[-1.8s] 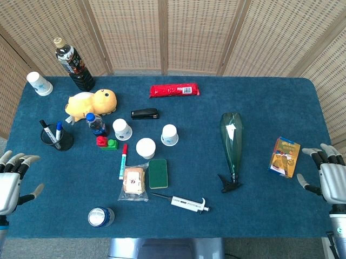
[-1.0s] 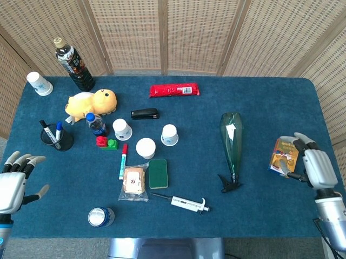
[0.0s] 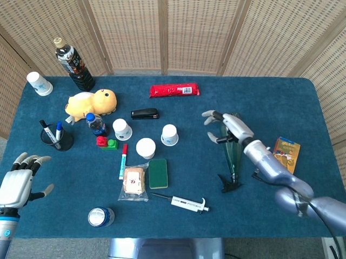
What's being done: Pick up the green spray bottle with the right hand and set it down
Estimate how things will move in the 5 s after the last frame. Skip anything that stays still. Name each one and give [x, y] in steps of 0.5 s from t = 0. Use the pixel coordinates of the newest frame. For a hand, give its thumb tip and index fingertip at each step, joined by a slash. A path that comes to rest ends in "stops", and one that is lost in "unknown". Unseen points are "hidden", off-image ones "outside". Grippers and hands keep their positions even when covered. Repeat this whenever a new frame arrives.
green spray bottle: [231, 147] [231, 147] [238, 148] [239, 148] [239, 148] [240, 148] [240, 148] [240, 148] [240, 148] [243, 150] [249, 154]
left robot hand: [53, 185]/[50, 158] [49, 186]/[46, 159] [51, 186]/[48, 159] [50, 187]/[48, 159] [52, 188]/[49, 160] [52, 188]/[50, 160] [52, 190]/[49, 162] [51, 192]/[48, 164] [50, 193]/[46, 165] stops
right robot hand: [208, 133]/[203, 114] [206, 133]/[201, 118] [217, 137]/[214, 119] [211, 125]/[208, 101] [233, 151]/[224, 126] [246, 170]/[231, 145] [244, 175]/[227, 153] [242, 178]/[223, 159] [239, 179]/[218, 162] [236, 179]/[218, 164] [229, 176]/[220, 164]

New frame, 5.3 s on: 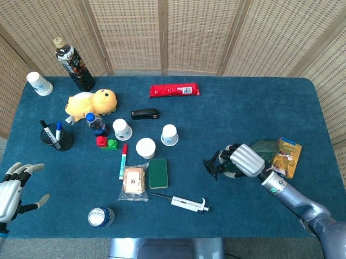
green spray bottle: [249, 156] [246, 146] [244, 133] [245, 124] [254, 124] [257, 126] stops
left robot hand: [49, 195]/[44, 166] [49, 194]/[43, 165] [51, 194]/[46, 164] [51, 193]/[47, 163] [54, 193]/[49, 163] stops
right robot hand: [224, 173]/[220, 159] [230, 143]/[231, 130] [242, 118]/[247, 108] [245, 112]/[250, 103] [252, 114]/[256, 106] [254, 118]/[259, 108] [255, 121]/[261, 108] [255, 122]/[261, 107] [256, 120]/[260, 105] [256, 121]/[259, 106] [256, 122]/[256, 107]

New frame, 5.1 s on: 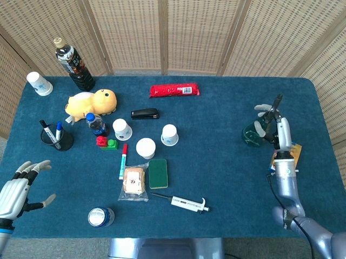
right robot hand: [256, 122]/[255, 108] [261, 121]/[252, 107] [264, 119]/[252, 104] [267, 118]/[255, 102] [271, 116]/[259, 102] [276, 115]/[264, 102] [281, 115]/[269, 103] [289, 115]/[279, 104] [299, 115]/[290, 104] [313, 123]/[308, 109] [310, 145]/[314, 129]

